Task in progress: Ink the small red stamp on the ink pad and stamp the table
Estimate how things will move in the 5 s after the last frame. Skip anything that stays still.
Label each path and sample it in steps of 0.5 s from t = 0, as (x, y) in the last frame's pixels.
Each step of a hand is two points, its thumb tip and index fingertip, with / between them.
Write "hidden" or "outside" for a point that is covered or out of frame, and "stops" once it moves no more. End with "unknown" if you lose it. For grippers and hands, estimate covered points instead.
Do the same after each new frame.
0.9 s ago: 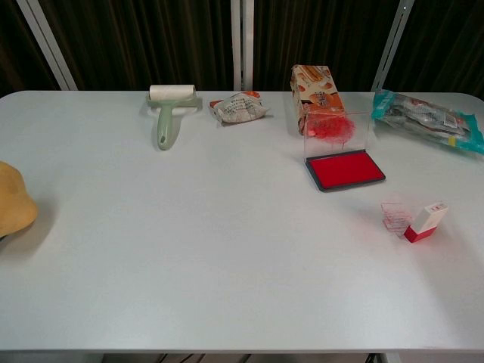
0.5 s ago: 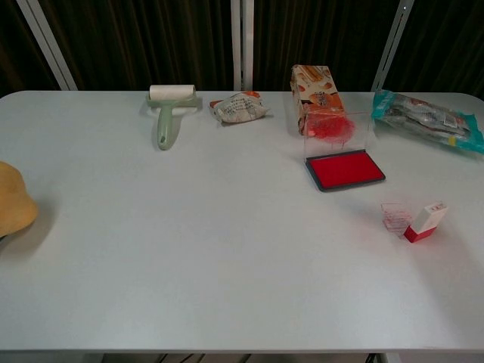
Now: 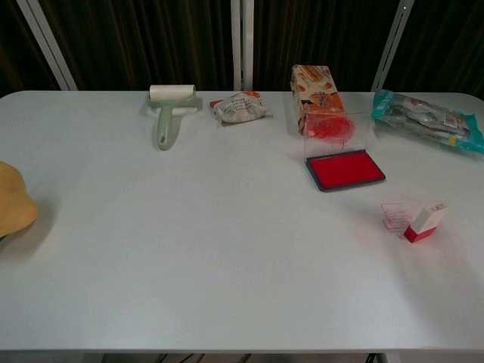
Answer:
small red and white stamp: (425, 222) (425, 222) (425, 222) (425, 222) (425, 222) (399, 178) (366, 147) (355, 154) (352, 156) (364, 150) (398, 194)
right robot hand: outside (481, 216)/(440, 172) (442, 226)/(417, 198) (431, 228)/(417, 212) (427, 228)/(420, 216) (399, 185)/(392, 171) (365, 153)/(358, 140) (354, 160)/(346, 147) (351, 163)/(343, 152) (363, 156)/(355, 144) (399, 200)/(390, 188)

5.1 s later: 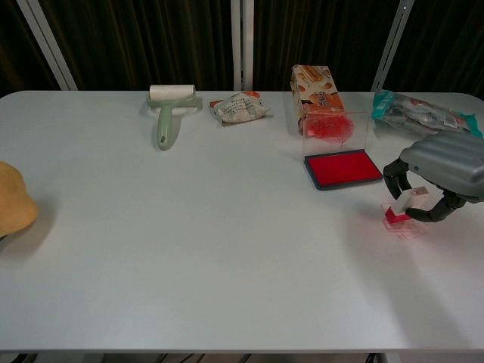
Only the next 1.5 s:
right robot hand: (407, 212)/(399, 199) (404, 216)/(386, 204) (413, 213)/(387, 196) (420, 214)/(392, 195)

